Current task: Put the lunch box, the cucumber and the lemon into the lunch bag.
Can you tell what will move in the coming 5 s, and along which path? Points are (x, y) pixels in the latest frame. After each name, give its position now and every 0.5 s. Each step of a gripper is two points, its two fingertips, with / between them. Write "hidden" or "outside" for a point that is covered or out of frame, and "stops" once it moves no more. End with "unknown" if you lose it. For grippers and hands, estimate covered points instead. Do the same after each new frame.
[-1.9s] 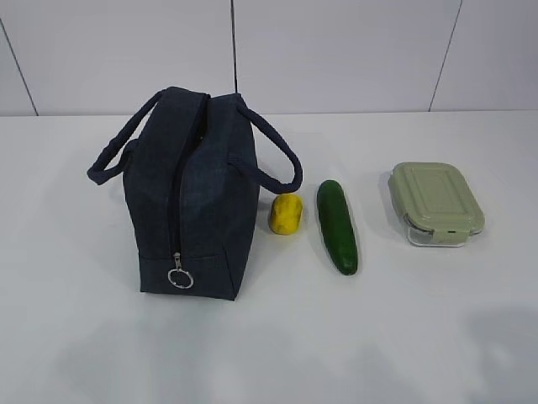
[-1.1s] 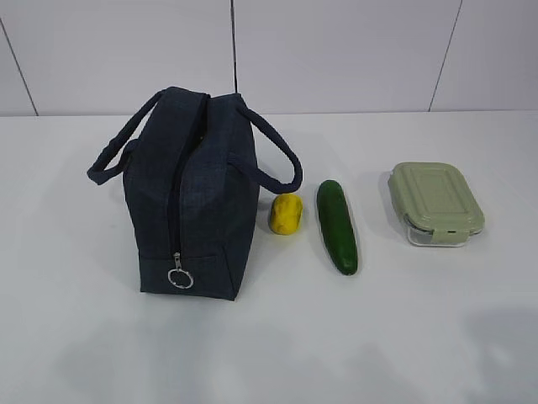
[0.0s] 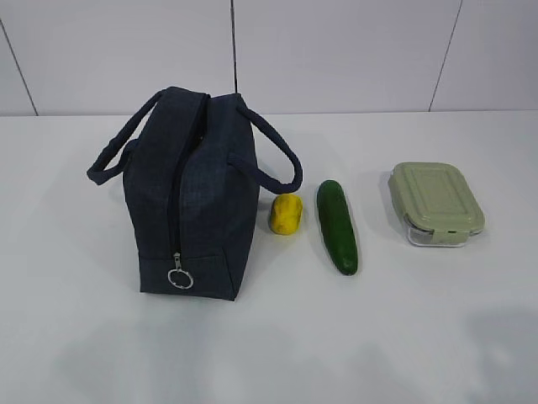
green-lidded lunch box: (436, 204) (436, 204) (436, 204) (436, 204) (436, 204) (436, 204) (436, 204) (435, 203) (434, 203) (428, 204) (419, 205)
robot's right gripper: outside outside (497, 262)/(528, 261) (426, 135)/(444, 155) (471, 135)/(485, 155) (478, 165)/(493, 180) (495, 158)/(514, 174) (476, 181)/(492, 202) (453, 187)/(469, 206) (442, 196)/(456, 215) (424, 197)/(438, 216)

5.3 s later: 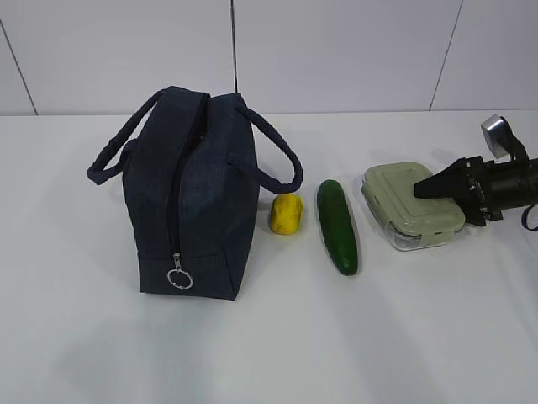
navy lunch bag: (192, 194) (192, 194) (192, 194) (192, 194) (192, 194) (190, 193) (186, 193) (145, 165) (121, 146) (135, 156) (129, 163)
green-lidded lunch box: (414, 205) (409, 207) (405, 209) (403, 210) (403, 210) (403, 210) (403, 210) (403, 210) (403, 210) (403, 210) (405, 207)
robot's left gripper: outside outside outside outside (5, 153)/(24, 151) (116, 133)/(142, 135) (128, 162)/(153, 165) (108, 143)/(109, 144) (99, 96)/(100, 96) (94, 100)/(95, 101) (96, 109)/(97, 110)

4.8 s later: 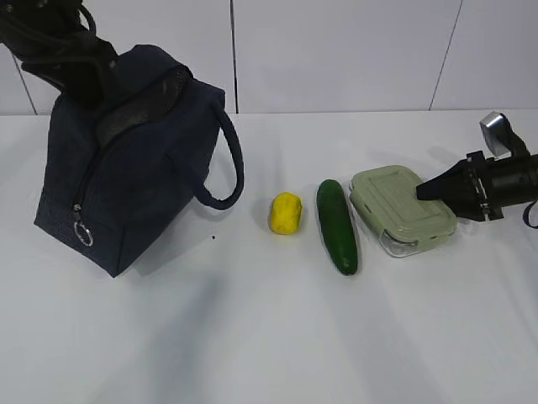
navy lunch bag: (133, 159) (124, 168) (124, 169) (124, 169) (125, 172) (129, 180) (138, 181) (146, 177) (140, 177) (131, 178) (137, 184)
green-lidded lunch box: (403, 210) (409, 197) (405, 178) (368, 154) (326, 128) (285, 113) (256, 105) (249, 115) (246, 137) (231, 162) (216, 171)
robot's left gripper: (94, 102)/(96, 102) (98, 114)/(99, 114) (96, 114)/(97, 115) (95, 114)/(97, 115) (94, 116)/(95, 117) (109, 134)/(110, 134) (126, 135)/(127, 135) (143, 129)/(145, 129) (149, 129)/(150, 129) (154, 129)/(155, 129) (169, 136)/(170, 136)
robot's right gripper: (422, 199)/(431, 212) (426, 184)/(436, 196) (421, 164)/(430, 177) (385, 134)/(395, 146) (340, 111)/(349, 125) (301, 93)/(311, 106) (272, 83)/(283, 97) (266, 89)/(277, 102) (269, 107)/(280, 117) (245, 138)/(258, 148) (221, 138)/(233, 150)

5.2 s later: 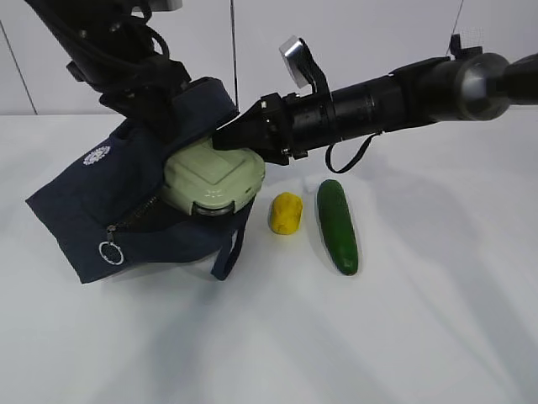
navy lunch bag: (140, 187) (161, 190) (158, 194) (152, 202) (149, 207) (148, 208) (149, 211) stops
green-lidded lunch box: (210, 175) (200, 180) (191, 188) (181, 200) (174, 211) (172, 214) (171, 217) stops
robot's left gripper: (172, 137)/(173, 137) (182, 137)/(183, 137) (189, 137)/(190, 137) (204, 150)/(205, 150) (205, 149)/(206, 149) (205, 150)/(206, 150) (205, 150)/(206, 150) (202, 150)/(203, 150) (199, 150)/(200, 151) stops
robot's right gripper: (214, 141)/(226, 152) (194, 144)/(208, 152) (193, 167)/(207, 174) (182, 169)/(197, 174) (174, 190)/(190, 194) (173, 189)/(189, 193) (179, 185)/(196, 191) (228, 148)/(243, 156) (272, 156)/(292, 160) (320, 182)/(346, 182) (317, 206)/(345, 203)

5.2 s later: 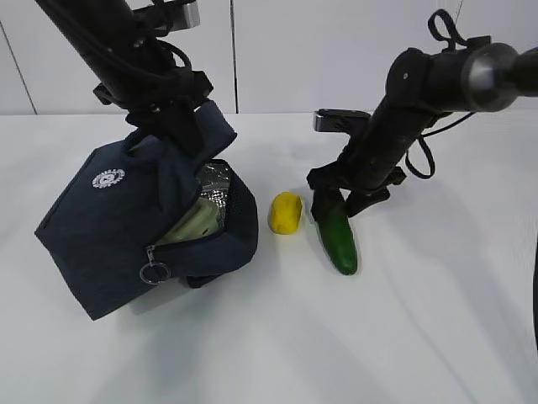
green cucumber: (335, 227) (336, 226) (280, 189) (241, 179) (218, 185) (194, 191) hidden hidden hidden hidden hidden
robot's right gripper: (316, 216)/(344, 214) (321, 219)/(339, 217) (269, 178)/(284, 182) (228, 162)/(239, 173) (194, 180)/(204, 191) (175, 165)/(185, 175) (161, 171)/(176, 188) (185, 162)/(199, 180) (236, 157)/(250, 174) (273, 179)/(296, 185) (273, 204)/(302, 203)

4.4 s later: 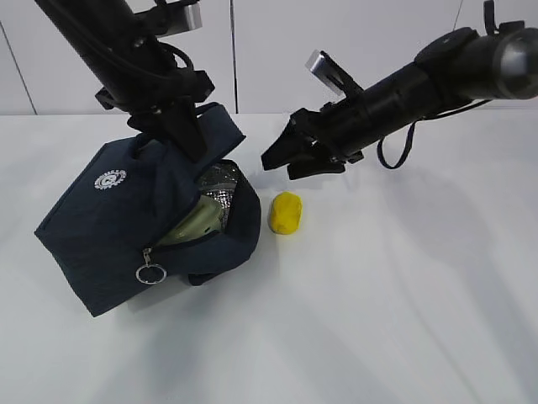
yellow lemon: (286, 213) (286, 213) (286, 213) (285, 213) (284, 215) (279, 202) (268, 163) (240, 163) (219, 169) (215, 172) (212, 174)
robot's right gripper: (265, 167)/(286, 176) (271, 205)/(300, 204) (277, 201)/(307, 200) (268, 207)/(297, 209) (267, 214)/(292, 215) (274, 214)/(294, 214) (262, 163)/(278, 168) (231, 155)/(244, 164) (211, 162)/(223, 171) (210, 163)/(223, 169) (210, 167)/(226, 173)

